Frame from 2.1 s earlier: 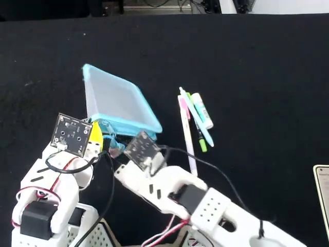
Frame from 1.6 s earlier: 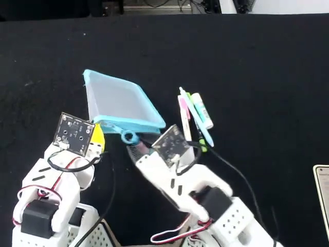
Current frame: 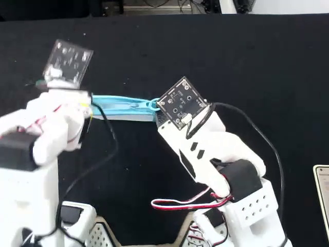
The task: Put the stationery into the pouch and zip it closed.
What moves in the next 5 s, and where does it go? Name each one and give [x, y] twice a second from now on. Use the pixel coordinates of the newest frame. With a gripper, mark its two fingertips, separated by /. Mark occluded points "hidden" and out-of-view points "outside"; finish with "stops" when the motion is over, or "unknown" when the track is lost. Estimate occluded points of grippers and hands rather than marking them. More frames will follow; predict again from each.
blue mesh zipper pouch: [122, 108] [123, 109] [123, 113] [123, 116] [125, 118] [124, 120] [126, 113] [127, 111] stops
green and white glue stick: hidden hidden hidden [202, 111] [202, 111] [202, 111] [202, 111] [202, 111] [202, 110] [209, 110] [222, 114]
left gripper: [85, 103]/[89, 104] [93, 104]/[98, 106] [90, 108]/[94, 110] [88, 114]/[92, 116] [91, 124]/[96, 127] [91, 127]/[96, 130] [94, 127]/[98, 131] stops
right gripper: [159, 106]/[165, 102] [159, 107]/[166, 103] [162, 114]/[168, 110] [166, 121]/[172, 117] [176, 129]/[184, 123] [185, 136]/[200, 127] [201, 111]/[219, 108] [196, 104]/[214, 101] [193, 103]/[208, 100] [201, 103]/[213, 100] [215, 107]/[226, 105]

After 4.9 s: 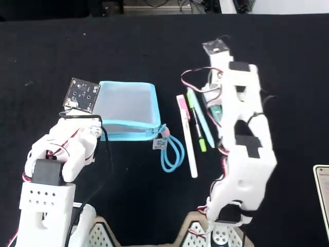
green and white glue stick: [216, 110] [246, 131] [260, 155] [265, 164] hidden hidden [269, 158] [233, 133] [192, 117] [156, 108] [125, 104]
left gripper: [95, 129]/[99, 132] [95, 129]/[99, 132] [95, 129]/[99, 132] [95, 129]/[99, 132] [95, 129]/[99, 132] [95, 129]/[99, 132] [95, 129]/[99, 132] [92, 126]/[96, 129] [88, 116]/[92, 118] [86, 111]/[90, 113] [86, 111]/[90, 113]
right gripper: [208, 103]/[220, 101] [240, 122]/[252, 122] [252, 147]/[263, 145] [256, 157]/[271, 152] [258, 154]/[273, 150] [261, 150]/[273, 147] [261, 146]/[273, 144] [224, 127]/[239, 121] [180, 114]/[195, 102] [142, 104]/[156, 90] [112, 101]/[124, 85]

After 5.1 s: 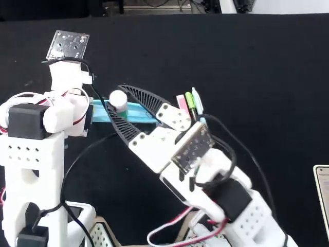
green and white glue stick: [120, 104] [122, 96] [115, 105] [109, 113] stops
white pen: [188, 136] [188, 136] [188, 136] [188, 136] [188, 136] [188, 136] [188, 136] [197, 136] hidden hidden hidden
right gripper: [107, 102]/[119, 86] [110, 92]/[122, 77] [121, 108]/[134, 90] [143, 119]/[157, 101] [186, 111]/[197, 106] [186, 118]/[199, 114] [183, 122]/[191, 120] [192, 120]/[199, 119] [231, 125]/[238, 125] [254, 133]/[261, 135] [261, 133]/[269, 136]

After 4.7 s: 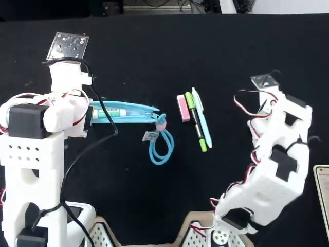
white pen: hidden hidden hidden hidden [226, 141] [164, 131] [138, 111] [132, 112] [126, 114] [123, 115] [123, 115]
right gripper: [262, 137]/[268, 139] [261, 131]/[269, 133] [268, 126]/[275, 128] [267, 128]/[275, 129] [213, 124]/[226, 119] [164, 130]/[173, 118] [138, 110]/[147, 101] [145, 108]/[152, 100] [152, 105]/[156, 98] [159, 105]/[165, 99] [167, 106]/[177, 101]

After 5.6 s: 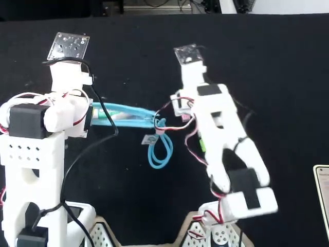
pink eraser: [184, 108] [184, 107] [206, 108] [235, 126] hidden hidden hidden [240, 143] [193, 129] [146, 116] [129, 108]
right gripper: [177, 107]/[190, 103] [177, 101]/[187, 99] [200, 101]/[210, 99] [231, 119]/[241, 119] [245, 132]/[258, 132] [246, 134]/[261, 133] [246, 136]/[258, 136] [235, 134]/[247, 133] [186, 125]/[197, 119] [137, 115]/[147, 104] [120, 109]/[130, 96]

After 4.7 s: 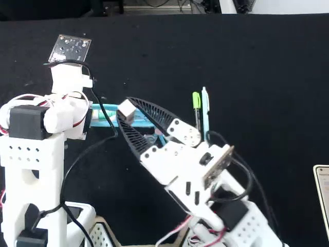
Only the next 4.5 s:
right gripper: [117, 111]/[127, 98] [121, 107]/[132, 96] [117, 104]/[126, 93] [122, 110]/[132, 97] [151, 117]/[161, 107] [185, 123]/[195, 119] [195, 137]/[206, 132] [197, 144]/[207, 139] stops

